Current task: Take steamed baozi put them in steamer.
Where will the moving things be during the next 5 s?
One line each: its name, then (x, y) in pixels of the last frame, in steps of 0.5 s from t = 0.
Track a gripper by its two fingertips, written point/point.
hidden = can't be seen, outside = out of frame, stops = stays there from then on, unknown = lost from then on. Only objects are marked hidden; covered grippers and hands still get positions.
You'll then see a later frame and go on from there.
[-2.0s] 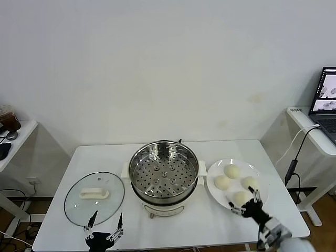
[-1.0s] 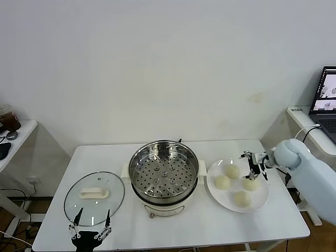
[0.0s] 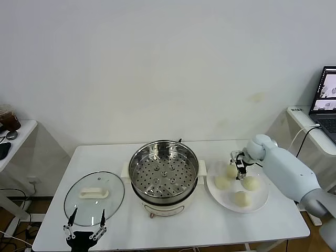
white baozi: (232, 171) (230, 170) (228, 153) (194, 138) (163, 149) (158, 156) stops
robot's left gripper: (77, 208)/(103, 210) (75, 208)/(102, 209) (74, 205)/(101, 207) (67, 205)/(94, 205) (58, 203)/(86, 202) (56, 202)/(84, 201) (56, 202)/(83, 201) (53, 199)/(81, 199) stops
robot's right gripper: (230, 164)/(235, 179) (230, 165)/(233, 175) (226, 149)/(229, 158) (188, 128)/(194, 139) (153, 150)/(163, 157) (153, 156)/(164, 160) (153, 156)/(167, 160) (158, 143)/(175, 154) (206, 140)/(217, 157) (226, 161)/(233, 178) (222, 171)/(228, 188)

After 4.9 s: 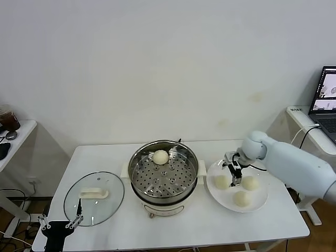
white baozi: (222, 182) (222, 182) (220, 181) (219, 158) (185, 148) (158, 159) (150, 165) (147, 168) (144, 171) stops
robot's left gripper: (51, 199)/(79, 199) (50, 200)/(79, 200) (49, 199)/(78, 199) (54, 195)/(82, 196) (53, 190)/(80, 191) (47, 189)/(75, 189) (45, 189)/(74, 189) (44, 189)/(73, 189) (46, 187)/(74, 187) (50, 189)/(78, 190) (47, 193)/(75, 193)
robot's right gripper: (222, 170)/(229, 186) (219, 173)/(225, 189) (219, 176)/(223, 186) (220, 157)/(224, 167) (186, 140)/(189, 152) (156, 156)/(158, 167) (148, 164)/(149, 175) (144, 164)/(146, 179) (160, 147)/(165, 166) (215, 150)/(224, 169) (244, 177)/(252, 196)

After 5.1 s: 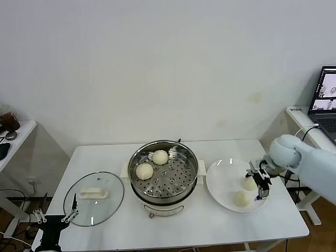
white baozi: (242, 198) (242, 198) (242, 198) (240, 193) (230, 164) (196, 152) (168, 169) (160, 180) (161, 183) (162, 185) (163, 186)
robot's left gripper: (46, 193)/(75, 194) (45, 194)/(73, 195) (44, 195)/(73, 195) (44, 195)/(72, 195) (43, 192)/(71, 192) (40, 194)/(69, 194) (37, 196)/(66, 195) (38, 198)/(67, 197) (38, 197)/(67, 196) (38, 194)/(67, 194) (44, 191)/(72, 192)
robot's right gripper: (245, 180)/(254, 199) (239, 187)/(246, 206) (238, 192)/(243, 205) (240, 195)/(243, 202) (237, 169)/(240, 176) (195, 145)/(200, 152) (159, 167)/(167, 171) (155, 187)/(167, 189) (157, 187)/(174, 188) (160, 162)/(181, 170) (209, 147)/(221, 164)

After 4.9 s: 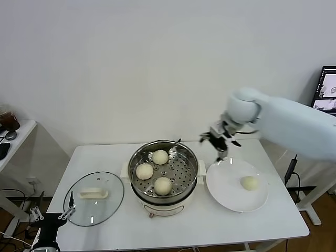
white baozi: (250, 183) (250, 183) (250, 183) (250, 183) (249, 181) (245, 174) (216, 168) (187, 161) (175, 161) (175, 165) (175, 165)
robot's right gripper: (197, 147)/(211, 163) (242, 161)/(250, 179) (252, 170)/(258, 188) (248, 173)/(253, 190) (249, 179)/(252, 188) (250, 169)/(252, 176) (215, 139)/(217, 147) (177, 150)/(180, 159) (177, 160)/(179, 169) (175, 161)/(177, 171) (176, 150)/(180, 168)

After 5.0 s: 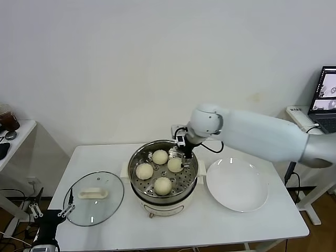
glass lid with cream handle: (94, 198) (94, 198) (94, 198) (94, 198) (94, 198) (94, 198) (94, 198) (91, 197) (88, 196) (72, 182) (99, 173)
robot's left gripper: (42, 188)/(71, 189) (46, 187)/(74, 188) (50, 188)/(79, 189) (55, 186)/(81, 190) (75, 189)/(86, 200) (88, 187)/(91, 199) (90, 179)/(91, 190) (92, 179)/(92, 185) (89, 180)/(89, 181) (69, 170)/(70, 171) (83, 149)/(84, 151)
robot's right gripper: (176, 150)/(180, 168) (184, 139)/(183, 160) (207, 130)/(194, 147) (251, 159)/(231, 167) (274, 179)/(251, 183) (275, 187)/(252, 189) (274, 191)/(251, 193) (270, 193)/(248, 195) (265, 194)/(243, 197) (259, 194)/(237, 198) (251, 195)/(229, 200)

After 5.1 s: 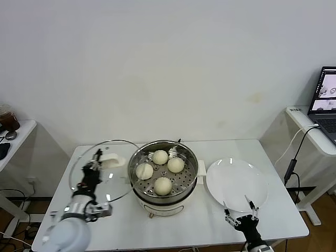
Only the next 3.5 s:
glass lid with cream handle: (107, 171) (140, 167) (157, 166) (162, 167) stops
robot's left gripper: (92, 149)/(94, 151) (136, 146)/(137, 148) (153, 144)/(153, 146) (159, 145)/(159, 147) (160, 147)/(160, 149) (159, 146)/(159, 151) (154, 149)/(165, 164) (105, 179)/(132, 185)
robot's right gripper: (249, 195)/(228, 200) (241, 197)/(220, 203) (237, 198)/(217, 204) (235, 199)/(216, 205) (235, 199)/(215, 206) (232, 200)/(213, 207) (230, 200)/(211, 207) (229, 201)/(210, 207)

